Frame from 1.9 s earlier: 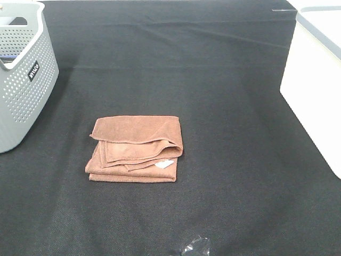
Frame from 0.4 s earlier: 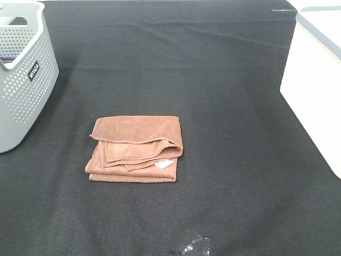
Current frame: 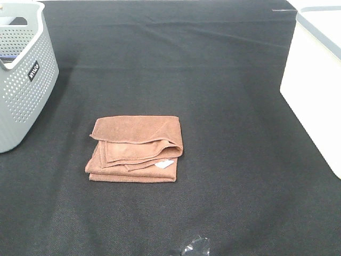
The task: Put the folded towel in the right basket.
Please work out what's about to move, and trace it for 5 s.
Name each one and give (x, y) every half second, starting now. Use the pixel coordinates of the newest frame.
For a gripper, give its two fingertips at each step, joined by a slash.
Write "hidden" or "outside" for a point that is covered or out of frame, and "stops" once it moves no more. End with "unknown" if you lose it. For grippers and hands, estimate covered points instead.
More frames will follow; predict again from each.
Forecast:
black robot gripper: outside outside outside outside outside outside (235, 69)/(290, 84) (211, 84)/(262, 98) (179, 104)/(225, 118) (146, 124)/(188, 138) (132, 136)/(157, 143)

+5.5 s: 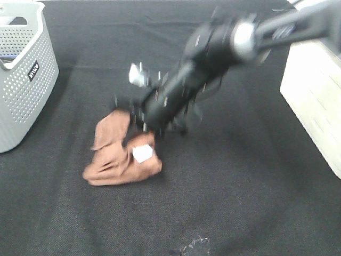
folded brown towel: (124, 151) (193, 11) hidden hidden hidden hidden hidden hidden hidden hidden hidden

